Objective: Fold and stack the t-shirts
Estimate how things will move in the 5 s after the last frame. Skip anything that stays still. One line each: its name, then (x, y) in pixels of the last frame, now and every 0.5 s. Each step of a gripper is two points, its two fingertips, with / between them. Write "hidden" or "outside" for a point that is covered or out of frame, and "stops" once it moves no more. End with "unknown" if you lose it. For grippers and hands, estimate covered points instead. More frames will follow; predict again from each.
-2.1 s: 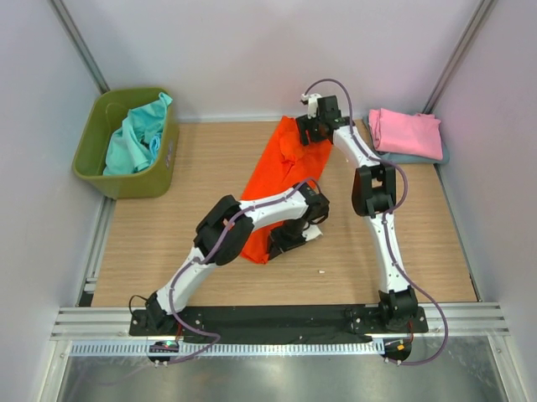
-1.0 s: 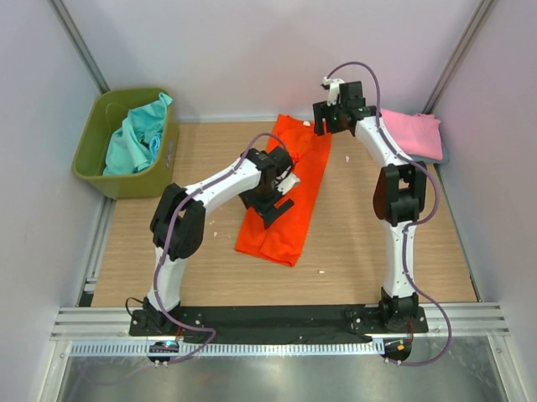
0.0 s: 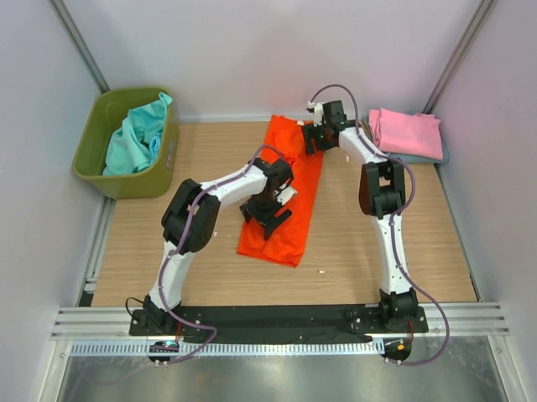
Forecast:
orange t-shirt: (283, 192) (290, 194) (290, 194) (290, 194) (290, 194) (290, 194) (290, 194) (289, 185) (286, 167) (286, 164) (286, 159)
robot's left gripper: (250, 224)/(267, 239) (266, 234)/(281, 252) (241, 207)/(265, 223) (247, 257)/(266, 248) (252, 259)/(267, 249) (257, 264)/(267, 257) (264, 261)/(265, 261) (262, 250)/(262, 250) (255, 210)/(255, 210) (257, 185)/(257, 185) (244, 155)/(260, 150)
robot's right gripper: (306, 153)/(322, 147) (299, 151)/(315, 145) (324, 154)/(341, 156) (316, 245)/(329, 257) (317, 251)/(329, 263) (315, 255)/(324, 264) (319, 258)/(322, 261) (320, 252)/(320, 252) (317, 209)/(317, 209) (315, 186)/(315, 186) (307, 154)/(317, 159)

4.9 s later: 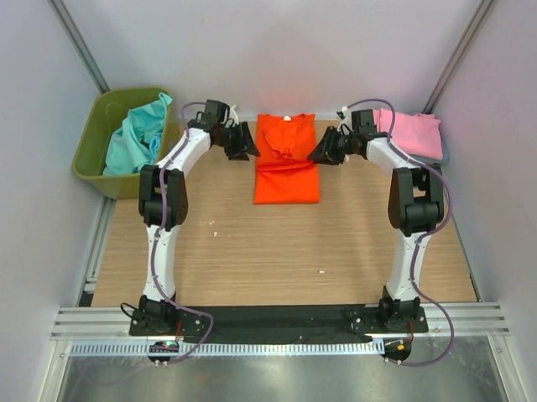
orange t-shirt: (286, 159) (286, 159) (286, 159) (286, 159) (286, 160) (286, 161) (287, 170) (286, 162) (286, 158) stops
robot's left gripper: (250, 159)/(259, 155) (240, 186)/(257, 177) (246, 200)/(260, 189) (251, 201)/(262, 191) (257, 201)/(261, 197) (258, 200)/(258, 200) (257, 192)/(257, 192) (259, 148)/(260, 148) (240, 140)/(258, 133) (256, 165)/(266, 155) (270, 166)/(278, 156)
robot's right gripper: (309, 159)/(314, 162) (317, 181)/(328, 188) (315, 195)/(325, 203) (313, 196)/(322, 204) (312, 201)/(315, 203) (317, 194)/(317, 194) (322, 202)/(322, 202) (316, 155)/(316, 155) (309, 144)/(322, 148) (313, 150)/(325, 154) (314, 144)/(324, 150)

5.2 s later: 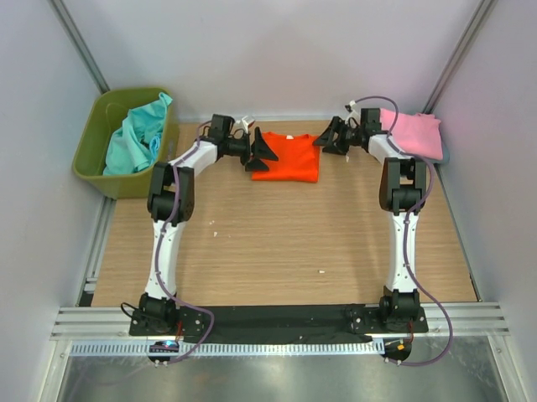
orange t-shirt: (286, 157) (286, 158) (286, 159) (305, 154) (346, 141) (366, 127) (383, 112) (391, 113) (398, 119) stops
robot's left gripper: (269, 168)/(278, 159) (269, 174)/(279, 165) (269, 177)/(279, 168) (261, 172)/(276, 167) (229, 173)/(244, 172) (231, 183)/(246, 182) (232, 184)/(247, 182) (237, 187)/(252, 186) (238, 190)/(253, 191) (239, 194)/(255, 196) (241, 198)/(257, 202)
robot's right gripper: (312, 145)/(322, 151) (306, 149)/(314, 154) (302, 153)/(309, 157) (315, 157)/(316, 157) (366, 133)/(367, 133) (375, 116)/(376, 116) (397, 99)/(398, 99) (406, 100)/(407, 100) (415, 107)/(416, 107) (421, 109)/(422, 109) (422, 109)/(423, 109)

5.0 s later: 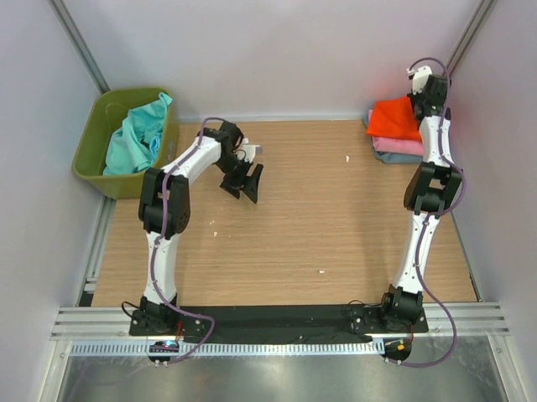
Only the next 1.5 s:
robot's left gripper: (241, 198)/(257, 202) (244, 198)/(261, 205) (212, 145)/(240, 155) (194, 113)/(225, 119)
robot's right gripper: (422, 109)/(423, 109) (409, 108)/(436, 99) (357, 87)/(388, 75) (299, 166)/(325, 163)

